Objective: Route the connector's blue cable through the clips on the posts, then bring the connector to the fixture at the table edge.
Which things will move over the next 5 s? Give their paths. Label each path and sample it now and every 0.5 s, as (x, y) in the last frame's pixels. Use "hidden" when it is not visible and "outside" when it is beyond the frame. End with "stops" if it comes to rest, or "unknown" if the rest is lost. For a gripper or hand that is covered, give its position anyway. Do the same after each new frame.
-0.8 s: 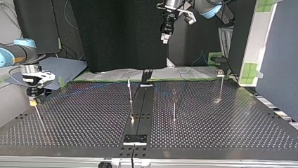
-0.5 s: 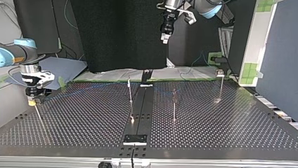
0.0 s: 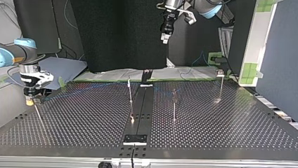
robot's left gripper: (164, 40) (164, 40) (164, 40) (164, 40) (164, 40) (163, 40) (165, 44) (171, 45) (173, 45) (173, 44) (170, 44)
robot's right gripper: (34, 100) (30, 99) (26, 97) (23, 94) (27, 94) (41, 89) (61, 81) (79, 79) (90, 76) (102, 62) (116, 50)

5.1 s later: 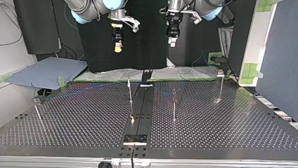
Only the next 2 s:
robot's left gripper: (171, 44) (178, 43) (179, 43) (176, 44) (176, 44)

